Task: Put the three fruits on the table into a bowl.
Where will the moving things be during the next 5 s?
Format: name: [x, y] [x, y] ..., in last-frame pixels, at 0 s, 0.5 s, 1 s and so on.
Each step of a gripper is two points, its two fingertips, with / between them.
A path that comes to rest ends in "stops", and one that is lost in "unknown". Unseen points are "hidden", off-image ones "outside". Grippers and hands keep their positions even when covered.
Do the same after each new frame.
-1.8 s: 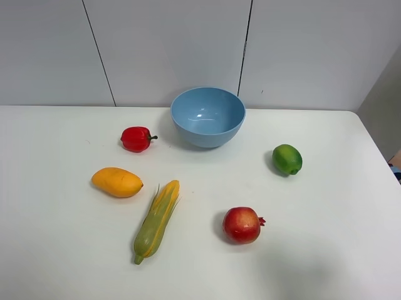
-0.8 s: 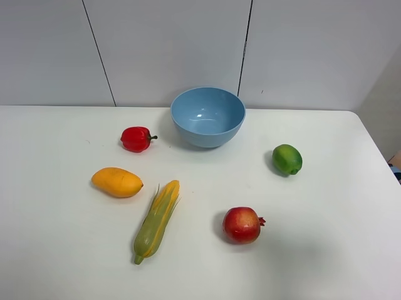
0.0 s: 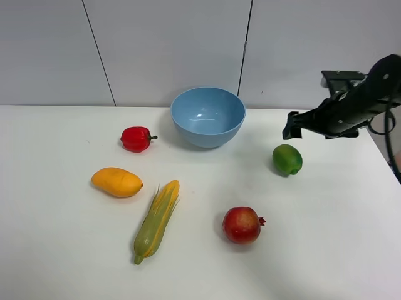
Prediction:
green lime: [287, 159] [286, 158] [254, 120] [224, 84] [217, 103] [211, 121] [207, 121] [202, 121] stops
red pomegranate: [242, 225] [242, 225] [242, 225] [242, 225] [242, 225] [242, 225] [242, 225] [242, 225] [242, 225] [240, 225] [222, 134]
right gripper: [294, 137]/[284, 138] [274, 167]/[282, 152] [246, 130]/[245, 120] [218, 95]/[210, 90] [211, 107]/[226, 95] [204, 120]/[241, 102] [212, 164]/[244, 145] [221, 208]/[247, 188] [226, 240]/[249, 220] [223, 235]/[248, 220] [215, 140]/[215, 133]

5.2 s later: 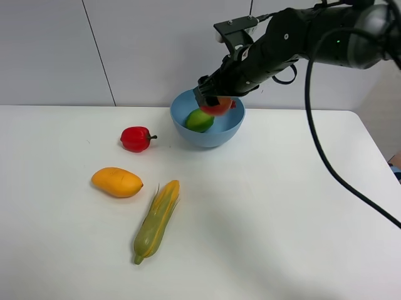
red pomegranate: [216, 101] [214, 116] [211, 127] stops
right gripper: [212, 105]/[203, 101] [217, 88]/[211, 82] [232, 48]/[216, 45] outside outside outside outside outside outside outside outside
left gripper: outside outside outside outside outside outside outside [31, 141]/[32, 135] [77, 142]/[92, 130] [91, 172]/[125, 144] [97, 171]/[129, 143]

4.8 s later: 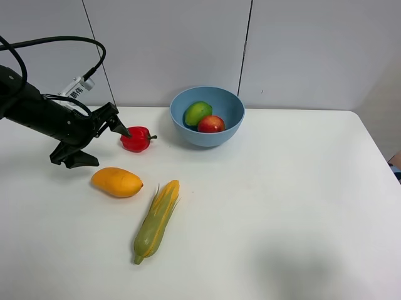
yellow mango: [117, 182] [117, 182] [118, 178] [121, 161] [130, 126] [138, 92] [178, 85] [192, 100] [187, 117] stops
left gripper: [98, 164]/[130, 136] [94, 186]/[126, 157] [99, 192]/[128, 163] [107, 176]/[134, 152] [121, 133]/[144, 119] [134, 90]/[155, 85] [181, 87]/[194, 84] [184, 59]/[204, 53] [159, 13]/[192, 6] outside outside

